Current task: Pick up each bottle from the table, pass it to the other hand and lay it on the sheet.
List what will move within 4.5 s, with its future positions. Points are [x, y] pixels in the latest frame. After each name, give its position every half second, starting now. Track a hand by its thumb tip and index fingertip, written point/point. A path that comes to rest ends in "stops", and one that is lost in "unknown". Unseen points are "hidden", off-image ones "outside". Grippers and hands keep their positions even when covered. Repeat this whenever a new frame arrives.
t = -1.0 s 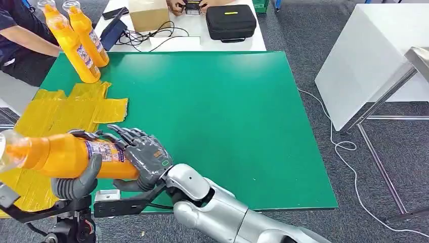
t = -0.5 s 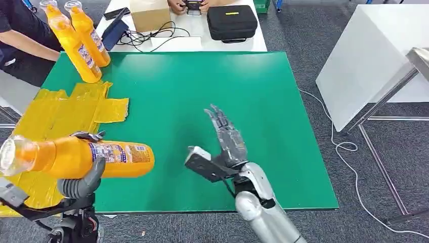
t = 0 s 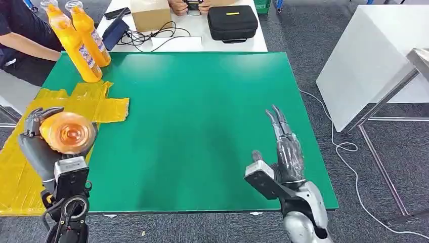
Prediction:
orange Tide bottle: [67, 133] [64, 133] [61, 133] [58, 134] [64, 144] [74, 143] [76, 144] [76, 144] [72, 140] [55, 121]
left robot hand: [94, 130]/[62, 109] [87, 133]/[66, 112] [80, 136]/[69, 115] [74, 140]/[72, 117] [80, 150]/[80, 128] [82, 148]/[82, 124] [83, 146]/[84, 121] [37, 90]/[52, 65] [94, 37]/[114, 24] [114, 32]/[131, 21]
right robot hand: [255, 152]/[267, 111] [263, 162]/[273, 120] [271, 173]/[280, 128] [279, 183]/[287, 137] [289, 188]/[296, 142] [291, 177]/[295, 135] [280, 168]/[282, 129] [294, 132]/[283, 91] [282, 41]/[268, 15] [267, 29]/[255, 9]
assistant's human hand: outside outside outside outside outside outside outside [35, 51]/[45, 58] [55, 115]/[46, 133] [42, 111]/[28, 132]
operator's left human hand: [185, 4]/[184, 9] [183, 4]/[182, 9] [180, 3]/[180, 9] [178, 3]/[178, 9] [177, 3]/[177, 9] [180, 5]/[182, 9] [182, 3]/[183, 7] [180, 2]/[181, 6] [172, 1]/[172, 4] [172, 0]/[172, 3]
operator's right human hand: [200, 4]/[200, 9] [201, 4]/[202, 8] [202, 3]/[203, 8] [203, 3]/[204, 8] [202, 2]/[202, 8] [196, 5]/[196, 9] [198, 3]/[196, 7] [201, 2]/[199, 6] [211, 0]/[212, 3] outside

